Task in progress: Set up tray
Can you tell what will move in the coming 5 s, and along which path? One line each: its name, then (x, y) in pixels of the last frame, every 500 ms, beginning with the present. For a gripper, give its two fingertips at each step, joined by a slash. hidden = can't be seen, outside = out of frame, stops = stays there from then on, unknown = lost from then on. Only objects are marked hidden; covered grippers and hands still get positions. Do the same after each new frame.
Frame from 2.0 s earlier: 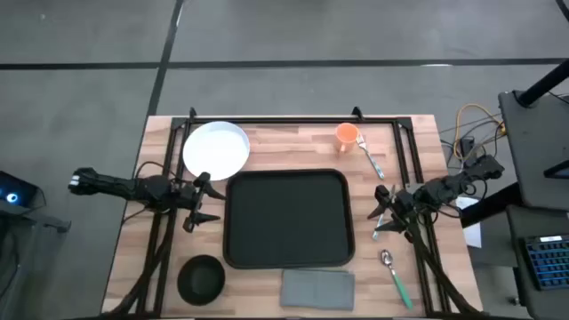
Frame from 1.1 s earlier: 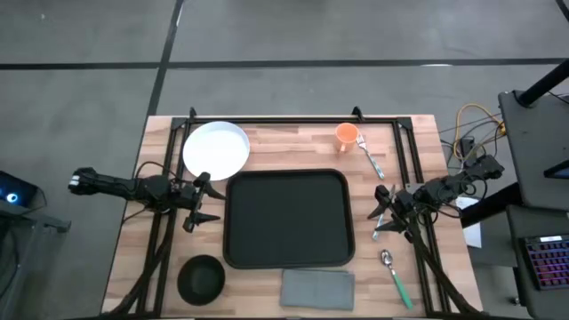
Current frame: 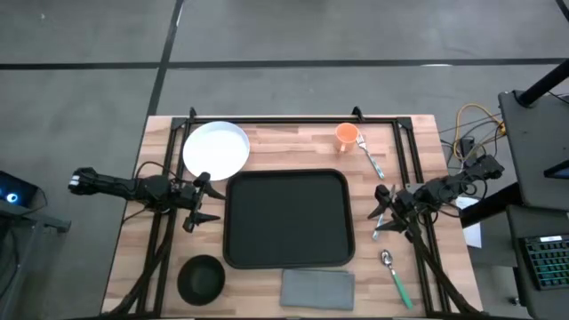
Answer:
orange mug: (346, 137) (346, 137) (346, 137) (346, 137) (346, 137) (346, 137) (346, 137) (343, 139) (323, 152) (303, 165) (280, 177)
robot's left gripper: (227, 201)/(222, 217) (227, 199)/(222, 216) (227, 194)/(224, 211) (227, 184)/(227, 200) (226, 183)/(226, 200) (227, 184)/(227, 200) (229, 186)/(229, 203) (231, 190)/(231, 206) (231, 190)/(232, 205) (232, 186)/(232, 201) (225, 173)/(225, 189)
robot's right gripper: (374, 228)/(367, 219) (377, 226)/(370, 216) (367, 202)/(364, 192) (365, 190)/(366, 180) (366, 160)/(370, 148) (352, 142)/(355, 131) (351, 145)/(351, 135) (348, 149)/(348, 140) (347, 144)/(347, 143) (329, 151)/(329, 151) (287, 180)/(287, 180)

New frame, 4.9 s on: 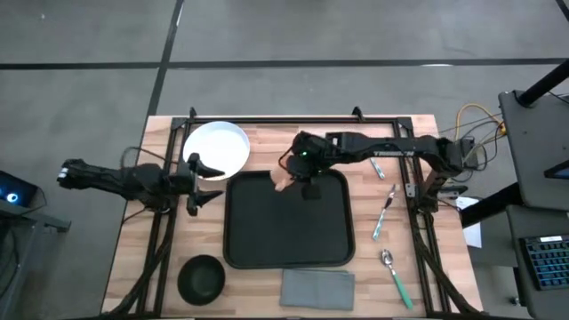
orange mug: (284, 176) (260, 182) (251, 184) (257, 205) (260, 225) (253, 195) (254, 172) (255, 161) (254, 157) (249, 160) (244, 163)
robot's left gripper: (227, 175)/(228, 191) (206, 159)/(206, 177) (208, 161)/(208, 179) (232, 190)/(231, 207) (246, 205)/(241, 222) (242, 183)/(246, 200) (233, 163)/(242, 179) (232, 162)/(241, 177) (232, 163)/(241, 178) (231, 161)/(241, 176) (234, 166)/(238, 171)
robot's right gripper: (290, 179)/(290, 178) (261, 188)/(261, 188) (255, 191)/(255, 191) (264, 210)/(264, 210) (269, 227)/(269, 226) (262, 197)/(262, 197) (253, 177)/(253, 176) (253, 166)/(253, 166) (250, 163)/(250, 163) (245, 168)/(245, 168) (243, 168)/(243, 168)

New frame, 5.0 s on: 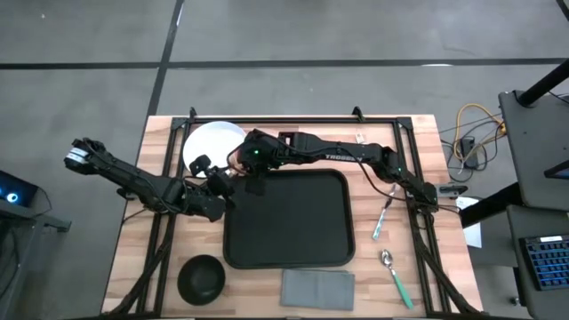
orange mug: (244, 163) (242, 163) (246, 172) (247, 181) (243, 183) stops
robot's left gripper: (234, 166)/(238, 171) (235, 168)/(236, 169) (238, 182)/(239, 183) (238, 189)/(238, 190) (236, 192)/(238, 196) (235, 192)/(238, 198) (231, 192)/(235, 198) (219, 183)/(222, 190) (210, 175)/(214, 182) (210, 170)/(212, 176) (216, 175)/(216, 182)
robot's right gripper: (243, 168)/(243, 168) (250, 173)/(250, 170) (290, 166)/(289, 156) (305, 177)/(304, 168) (314, 177)/(313, 169) (317, 177)/(315, 169) (317, 177)/(316, 169) (318, 178)/(317, 169) (318, 180)/(316, 171) (319, 183)/(318, 175) (322, 185)/(320, 177)

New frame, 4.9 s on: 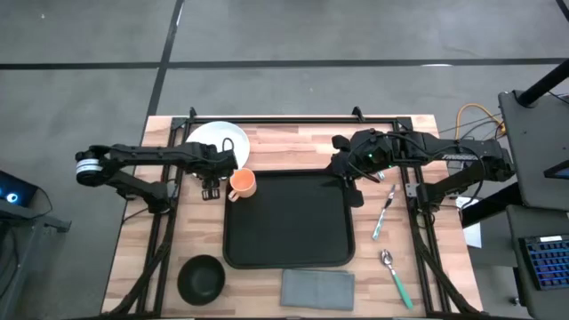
white plate: (216, 150) (216, 150) (216, 150) (216, 150) (216, 150) (215, 149) (230, 143) (255, 134) (278, 165) (292, 192) (284, 208)
robot's left gripper: (215, 172)/(215, 179) (216, 175)/(216, 182) (216, 174)/(217, 181) (216, 175)/(216, 182) (216, 176)/(217, 182) (217, 176)/(217, 177) (215, 163)/(215, 163) (242, 163)/(242, 163) (268, 201)/(268, 201) (278, 225)/(278, 225) (272, 236)/(272, 236)
robot's right gripper: (321, 184)/(320, 176) (322, 186)/(321, 178) (322, 187)/(321, 178) (322, 187)/(321, 178) (323, 186)/(322, 179) (323, 185)/(322, 179) (327, 181)/(326, 174) (332, 175)/(332, 170) (347, 157)/(348, 153) (353, 154)/(354, 150) (349, 157)/(350, 153)

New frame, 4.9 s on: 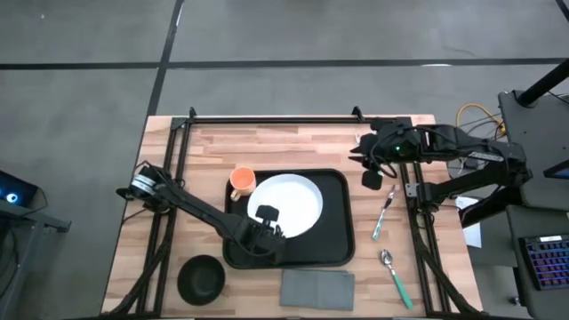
white plate: (285, 206) (279, 213) stops
black bowl: (201, 280) (201, 280) (201, 280) (201, 280) (201, 280) (201, 280) (206, 287) (237, 270) (263, 231) (273, 208) (276, 211)
robot's left gripper: (271, 234)/(271, 234) (267, 245)/(267, 245) (268, 246)/(267, 251) (248, 242)/(246, 250) (222, 252)/(219, 260) (218, 255)/(215, 263) (218, 263)/(217, 263) (239, 255)/(239, 255) (265, 194)/(265, 194) (269, 187)/(269, 187) (273, 194)/(273, 194)

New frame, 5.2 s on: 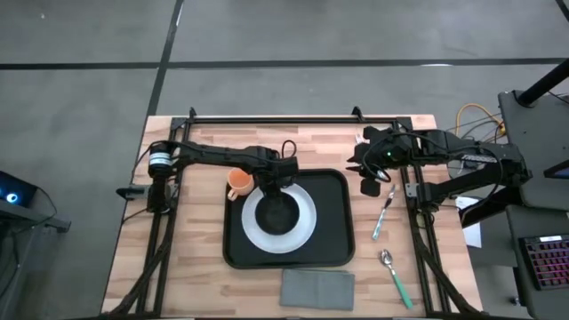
robot's left gripper: (274, 194)/(274, 194) (278, 188)/(279, 190) (272, 200)/(272, 202) (272, 239)/(272, 241) (279, 268)/(280, 268) (280, 268)/(281, 268) (285, 295)/(287, 295) (285, 303)/(291, 303) (278, 296)/(285, 296) (283, 297)/(289, 297) (289, 296)/(292, 296)
robot's right gripper: (347, 168)/(347, 163) (348, 172)/(348, 166) (348, 203)/(347, 194) (340, 223)/(339, 214) (343, 224)/(341, 215) (351, 222)/(348, 213) (361, 205)/(359, 195) (377, 197)/(374, 187) stops

